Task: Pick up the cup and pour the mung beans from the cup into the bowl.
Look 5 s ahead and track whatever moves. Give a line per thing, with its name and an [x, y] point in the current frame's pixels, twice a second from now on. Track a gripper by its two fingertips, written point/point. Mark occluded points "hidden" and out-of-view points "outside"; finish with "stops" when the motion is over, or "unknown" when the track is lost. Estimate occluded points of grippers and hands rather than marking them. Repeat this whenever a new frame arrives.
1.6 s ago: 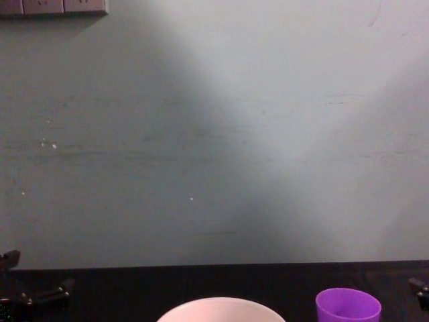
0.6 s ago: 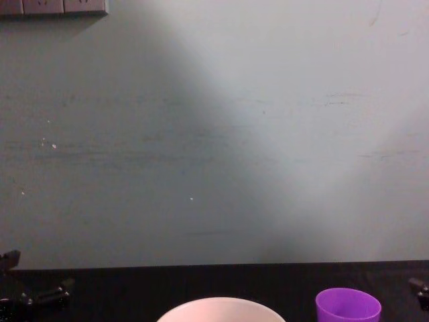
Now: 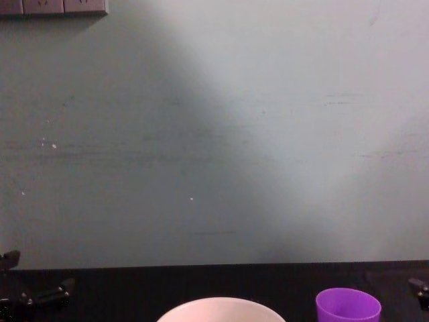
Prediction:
purple plastic cup: [348, 317] [348, 317] [348, 317] [348, 317] [348, 317] [348, 317] [348, 317] [339, 316] [330, 316] [324, 315] [324, 315]
robot's right gripper: [414, 286]/outside [414, 286]/outside [414, 286]/outside [414, 286]/outside [414, 286]/outside [417, 290]/outside outside outside/[392, 309] outside/[363, 309] outside/[343, 309] outside/[335, 307]

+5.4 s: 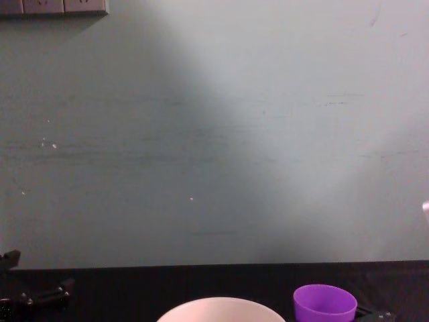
purple plastic cup: [325, 315] [334, 296] [338, 283] [342, 269] [344, 260] stops
robot's right gripper: outside/[326, 309] [301, 294]/[333, 277] [309, 257]/[342, 241] stops

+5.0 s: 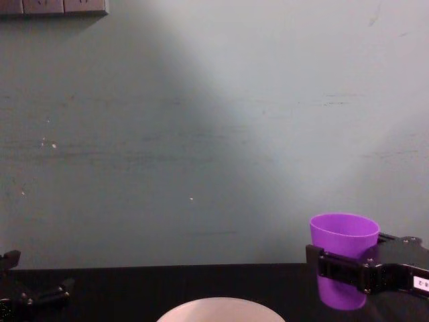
purple plastic cup: [344, 260] [344, 260] [325, 266] [307, 266] [289, 264] [273, 264] [262, 265] [255, 268] [250, 271] [245, 273] [247, 276]
robot's right gripper: [310, 255]/[343, 239] [310, 255]/[343, 239] [295, 267]/[325, 241] [280, 285]/[302, 245] [266, 284]/[282, 238] [253, 293]/[262, 242] [248, 294]/[250, 241] [244, 293]/[241, 239] [242, 294]/[235, 239] [242, 299]/[230, 244] [247, 306]/[232, 251]

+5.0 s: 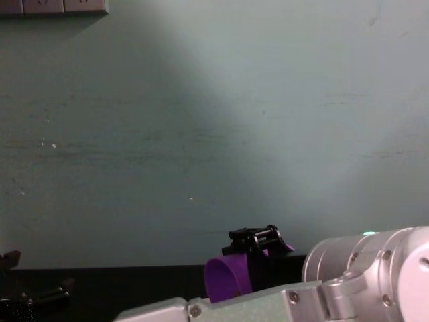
purple plastic cup: [247, 276] [247, 276] [247, 277] [249, 274] [249, 273] [249, 272] [247, 272] [279, 258] [319, 240] [359, 221] [357, 245]
mung beans: [239, 295] [232, 303] [230, 307] [231, 304] [230, 307] [222, 314] hidden hidden hidden hidden hidden
robot's right gripper: [247, 306]/[232, 251] [248, 306]/[230, 252] [247, 305]/[229, 252] [248, 297]/[230, 245] [250, 296]/[227, 246] [251, 293]/[225, 245] [251, 293]/[220, 249] [251, 289]/[219, 245] [276, 262]/[263, 208] [334, 240]/[357, 194] [334, 235]/[368, 207]

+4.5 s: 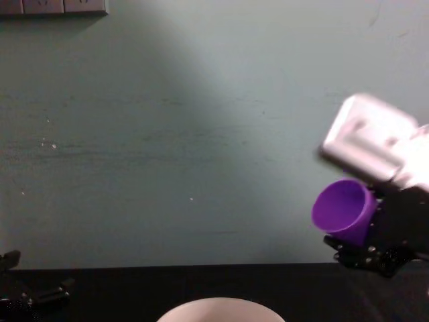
purple plastic cup: [359, 221] [357, 245] [356, 268] [356, 287] [357, 300] [359, 299] [357, 305] [353, 310] [349, 312] stops
robot's right gripper: [334, 240]/[357, 194] [334, 235]/[368, 207] [323, 253]/[356, 236] [328, 286]/[358, 277] [324, 294]/[354, 284] [324, 294]/[354, 283] [327, 305]/[355, 290] [316, 317]/[343, 301] [310, 314]/[348, 292] [328, 255]/[369, 234] [395, 241]/outside

